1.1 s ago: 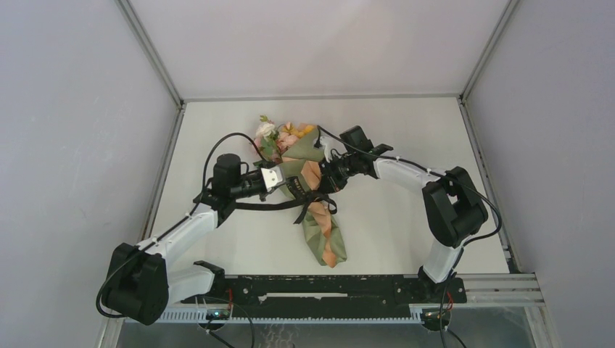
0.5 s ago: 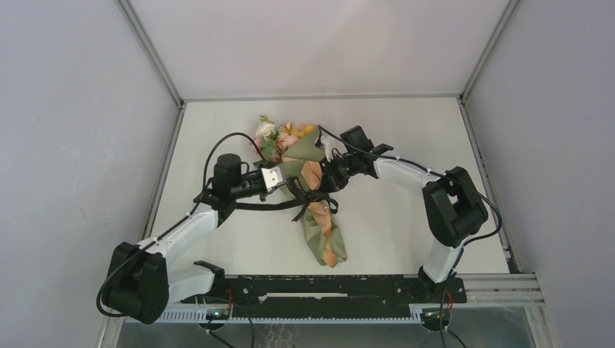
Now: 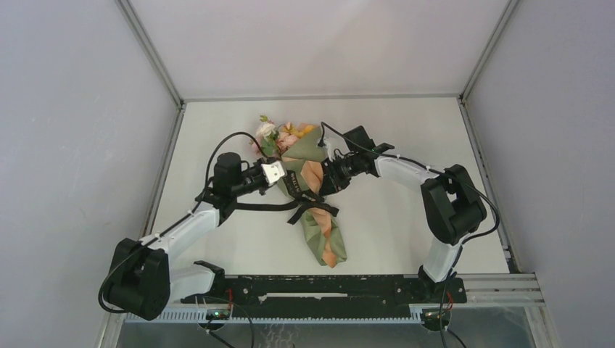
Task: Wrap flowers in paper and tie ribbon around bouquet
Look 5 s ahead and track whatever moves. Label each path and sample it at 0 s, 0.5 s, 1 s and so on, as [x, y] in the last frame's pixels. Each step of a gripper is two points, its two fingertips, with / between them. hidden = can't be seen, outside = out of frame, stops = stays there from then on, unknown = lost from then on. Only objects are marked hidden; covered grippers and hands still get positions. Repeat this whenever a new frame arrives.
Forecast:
robot's right gripper: [320, 194]/[321, 193] [314, 189]/[316, 188] [307, 201]/[309, 197] [302, 202]/[305, 198] [304, 208]/[306, 204] [299, 206]/[302, 202] [302, 205]/[303, 205] [305, 196]/[305, 196] [304, 199]/[305, 198] [301, 203]/[303, 200] [299, 205]/[302, 201]

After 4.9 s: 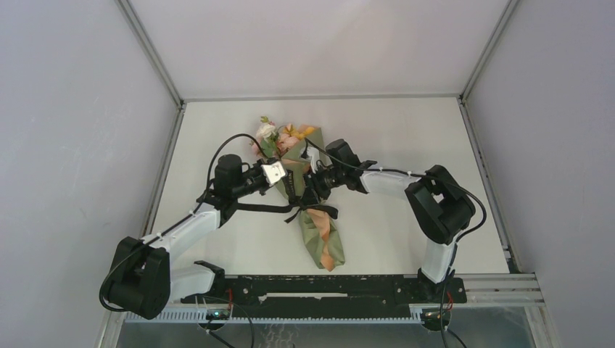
robot's left gripper: [284, 171]/[284, 171] [284, 171]/[284, 171] [284, 171]/[284, 171] [282, 176]/[282, 176] [277, 190]/[277, 190] [269, 197]/[269, 197] [260, 199]/[260, 199] [256, 198]/[256, 198] [251, 199]/[251, 199] [245, 199]/[245, 199] [240, 204]/[240, 204]
robot's right gripper: [299, 205]/[302, 200] [302, 201]/[302, 201] [307, 193]/[307, 193] [316, 186]/[316, 186] [331, 189]/[331, 189] [346, 194]/[346, 194] [352, 194]/[352, 194] [354, 195]/[354, 195] [355, 200]/[355, 200] [354, 209]/[354, 209] [354, 216]/[354, 216]

